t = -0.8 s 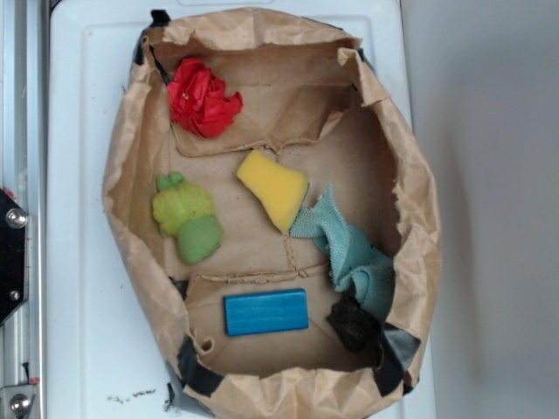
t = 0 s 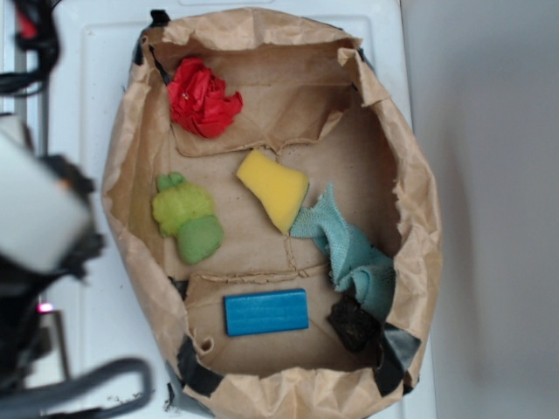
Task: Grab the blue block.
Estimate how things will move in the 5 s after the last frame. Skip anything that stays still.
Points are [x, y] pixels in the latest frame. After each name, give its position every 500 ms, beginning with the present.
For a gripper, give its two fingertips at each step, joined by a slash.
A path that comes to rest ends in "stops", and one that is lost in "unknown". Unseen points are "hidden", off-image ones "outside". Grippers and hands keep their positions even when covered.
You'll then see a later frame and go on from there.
blue rectangular block: [266, 312] [266, 312] [266, 312] [266, 312] [266, 312] [266, 312] [266, 312] hidden hidden hidden [293, 227]
black robot gripper: outside outside [271, 260]/[262, 157] [263, 263]/[255, 164] [250, 269]/[245, 176] [255, 308]/[251, 219] [259, 338]/[257, 255] [262, 348]/[260, 275] [266, 338]/[264, 286] [273, 318]/[270, 277] [295, 247]/[290, 205]

